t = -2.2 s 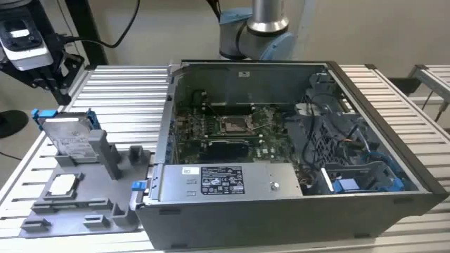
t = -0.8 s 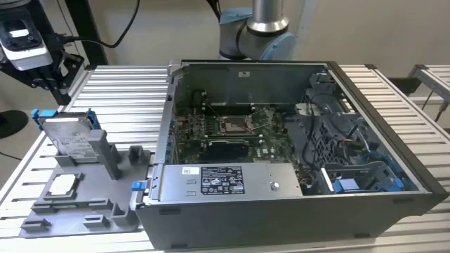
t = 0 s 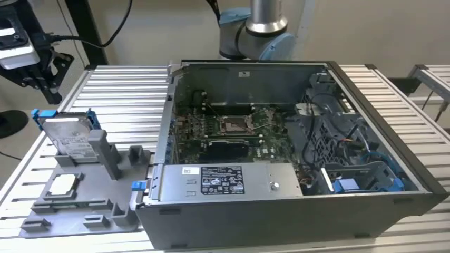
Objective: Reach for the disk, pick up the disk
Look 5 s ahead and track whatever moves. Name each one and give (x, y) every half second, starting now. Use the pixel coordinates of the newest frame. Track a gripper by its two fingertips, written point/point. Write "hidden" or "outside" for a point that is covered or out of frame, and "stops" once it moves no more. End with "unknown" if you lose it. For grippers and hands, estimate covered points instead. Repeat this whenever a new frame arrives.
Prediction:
black two-finger gripper: (53, 104)/(58, 103) (48, 104)/(53, 103) (44, 104)/(49, 103) (42, 104)/(47, 103) stops

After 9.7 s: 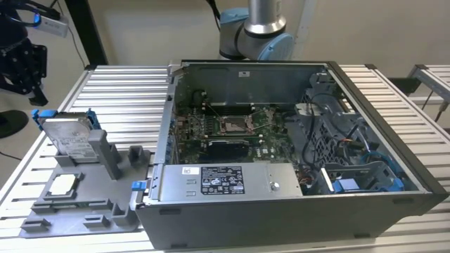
black two-finger gripper: (39, 105)/(42, 103) (39, 106)/(43, 103) (40, 106)/(43, 103) (38, 108)/(44, 102) (37, 109)/(45, 100) (35, 111)/(46, 98) (34, 113)/(47, 97) (34, 113)/(48, 98) (36, 116)/(49, 101) (39, 119)/(51, 104) (41, 123)/(53, 107)

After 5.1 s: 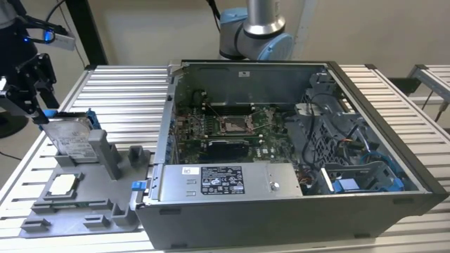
black two-finger gripper: (41, 124)/(53, 108) (44, 126)/(56, 111) (47, 129)/(59, 114) (49, 132)/(60, 117) (51, 134)/(62, 119) (53, 137)/(64, 121) (54, 139)/(66, 124) (56, 141)/(67, 126) (58, 143)/(68, 127) stops

